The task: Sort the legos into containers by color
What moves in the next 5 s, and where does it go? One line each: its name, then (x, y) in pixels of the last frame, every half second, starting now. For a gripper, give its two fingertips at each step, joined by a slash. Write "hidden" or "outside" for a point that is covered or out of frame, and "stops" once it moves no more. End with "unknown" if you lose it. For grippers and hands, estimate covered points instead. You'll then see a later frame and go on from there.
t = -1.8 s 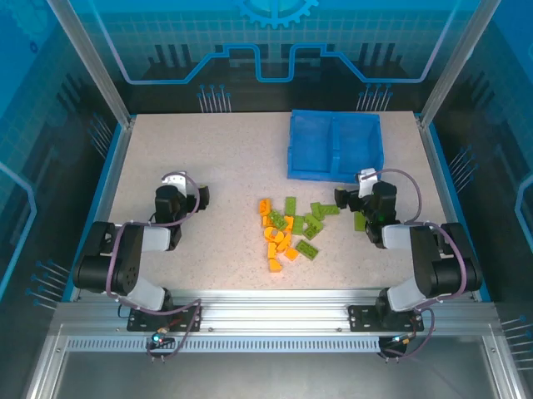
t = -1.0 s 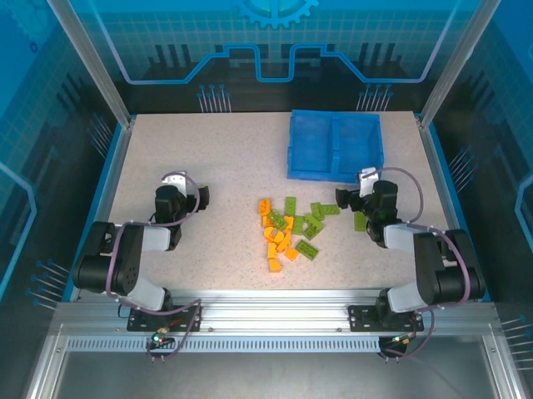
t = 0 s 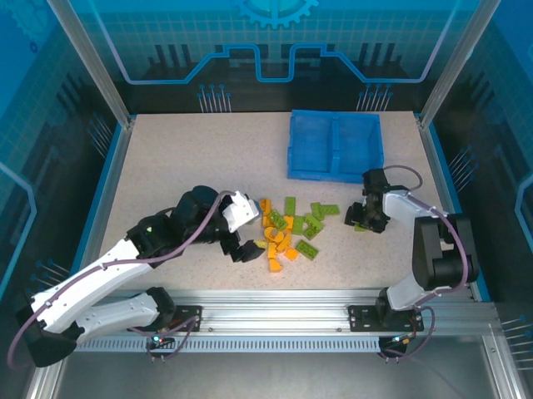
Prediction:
green lego brick: (360, 221) hidden hidden (353, 156) (347, 168) hidden (347, 168) stops
rounded orange lego brick: (265, 207) (265, 207) (265, 207) (265, 207) (265, 207) (265, 207) (264, 207) (263, 207) hidden hidden (316, 163)
robot's left gripper: (251, 211)/(266, 242) (242, 220)/(252, 255) (236, 220)/(248, 253) (237, 218)/(250, 251) (238, 217)/(251, 251) (226, 196)/(255, 208) (248, 212)/(270, 204) (262, 209)/(270, 205) (306, 160)/(316, 160) (306, 148)/(315, 149) (304, 148)/(319, 149)
robot's right gripper: (351, 222)/(367, 227) (356, 199)/(364, 200) (351, 137)/(359, 138) (350, 154)/(359, 156) (355, 146)/(370, 149) (302, 214)/(321, 213) (296, 234)/(321, 231) (303, 232)/(330, 231) (310, 229)/(337, 229) (327, 230)/(354, 231) (329, 230)/(356, 232)

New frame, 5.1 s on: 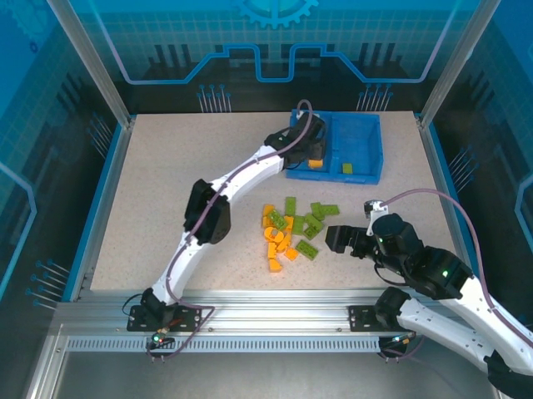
green lego brick: (277, 219) (277, 219) (277, 219) hidden hidden (351, 152) (356, 161) stops
robot's left gripper: (305, 145)/(319, 147) (252, 153)/(269, 164) (235, 227)/(244, 262) (233, 228)/(241, 263) (230, 221)/(241, 257) (217, 208)/(235, 241) (217, 205)/(237, 235) (236, 193)/(264, 195) (257, 209)/(277, 204) (259, 207)/(275, 205) (263, 210)/(271, 209)
robot's right gripper: (329, 230)/(356, 232) (297, 233)/(324, 222) (268, 223)/(288, 208) (274, 221)/(282, 214) (292, 186)/(300, 182) (352, 147)/(360, 148) (348, 153)/(360, 154) (348, 151)/(370, 157) (317, 224)/(341, 223) stops

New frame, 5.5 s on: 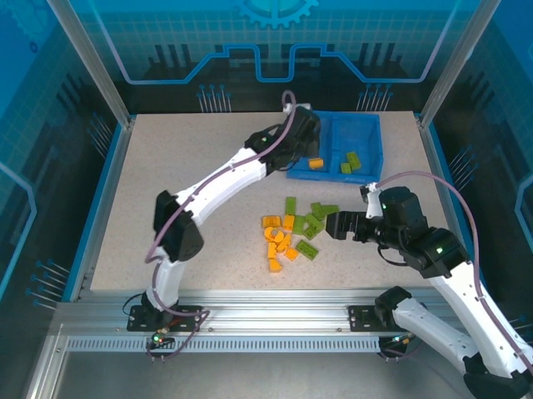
green lego brick: (314, 222) (314, 222) (314, 222) (314, 222) (314, 222) (314, 222) (318, 212) (330, 190) (345, 166) hidden (350, 155)
robot's left gripper: (302, 141)/(311, 141) (302, 152)/(313, 153) (310, 136)/(325, 138) (275, 176)/(290, 191) (255, 225)/(259, 263) (254, 228)/(256, 265) (253, 230)/(255, 267) (250, 221)/(255, 259) (250, 220)/(256, 258) (252, 212)/(265, 247) (261, 206)/(291, 214)
robot's right gripper: (329, 220)/(355, 220) (335, 222)/(363, 222) (334, 221)/(362, 222) (317, 225)/(344, 224) (311, 228)/(327, 226) (306, 221)/(317, 220) (310, 211)/(315, 211) (353, 149)/(358, 150) (347, 149)/(355, 151) (352, 143)/(367, 149) (320, 202)/(344, 204)

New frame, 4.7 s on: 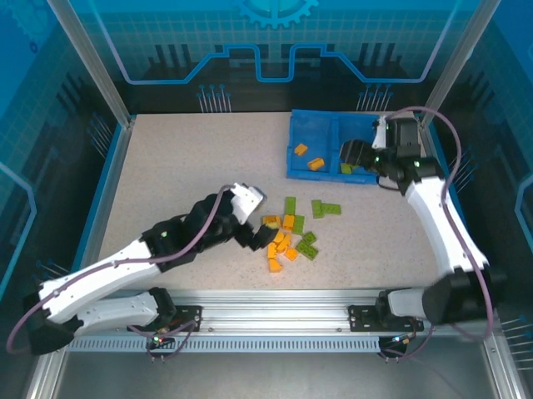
small orange lego brick: (288, 222) (288, 222) (288, 222) hidden hidden hidden hidden hidden (300, 160) stops
robot's left gripper: (251, 200)/(275, 224) (271, 211)/(298, 216) (281, 219)/(296, 222) (284, 221)/(293, 222) (304, 154)/(314, 155) (308, 143)/(316, 145) (306, 149)/(317, 152) (311, 146)/(324, 149) (291, 178)/(306, 197) (259, 232)/(260, 270) (260, 241)/(255, 277)
robot's right gripper: (345, 151)/(365, 157) (322, 230)/(345, 233) (330, 240)/(354, 245) (330, 239)/(355, 244) (336, 231)/(361, 236) (340, 230)/(365, 235) (341, 232)/(366, 237) (341, 232)/(367, 237) (323, 221)/(352, 228) (323, 203)/(344, 224) (325, 202)/(337, 219)

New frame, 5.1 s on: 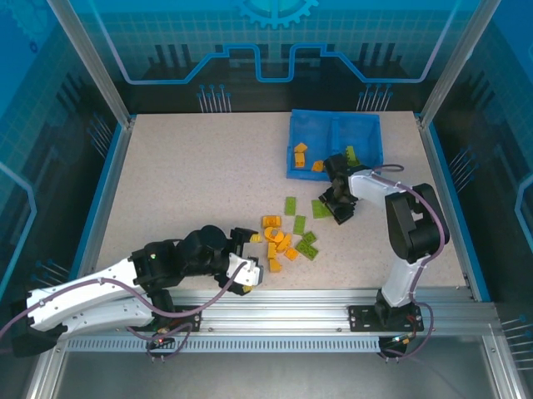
green lego brick: (331, 209) (347, 207) hidden hidden (340, 163) stops
long orange lego brick: (272, 221) (272, 221) (272, 221) (272, 221) (272, 221) (272, 221) (272, 221) (271, 222) (270, 222) (267, 219) (259, 213)
robot's left gripper: (260, 242)/(255, 278) (260, 243)/(255, 279) (260, 239)/(256, 275) (260, 239)/(257, 275) (263, 230)/(266, 267) (254, 194)/(284, 200) (252, 206)/(275, 217) (268, 200)/(280, 219) (266, 209)/(276, 228) (265, 207)/(273, 222) (257, 201)/(269, 212)
robot's right gripper: (327, 205)/(337, 218) (346, 198)/(352, 205) (354, 142)/(364, 142) (343, 144)/(360, 146) (347, 138)/(367, 142) (321, 204)/(343, 201) (320, 223)/(344, 220) (323, 225)/(347, 221) (326, 226)/(350, 222) stops

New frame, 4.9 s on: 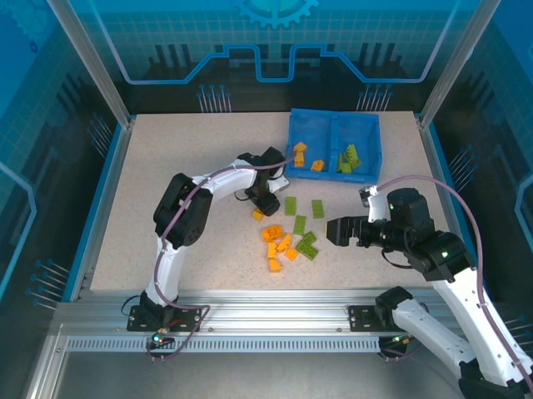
long orange lego brick: (260, 213) (257, 213) (303, 161) hidden hidden hidden (306, 167) stops
robot's left gripper: (258, 200)/(269, 211) (253, 213)/(260, 218) (290, 177)/(298, 181) (308, 153)/(316, 156) (309, 145)/(322, 150) (296, 187)/(308, 206) (254, 234)/(257, 272) (253, 236)/(254, 274) (249, 232)/(253, 270) (242, 219)/(251, 256) (239, 215)/(251, 250)
robot's right gripper: (327, 226)/(351, 224) (327, 226)/(351, 224) (327, 223)/(352, 222) (333, 221)/(358, 221) (334, 221)/(358, 221) (321, 219)/(348, 220) (311, 213)/(330, 211) (312, 212)/(322, 211) (322, 192)/(330, 192) (356, 142)/(363, 143) (345, 140)/(358, 143)

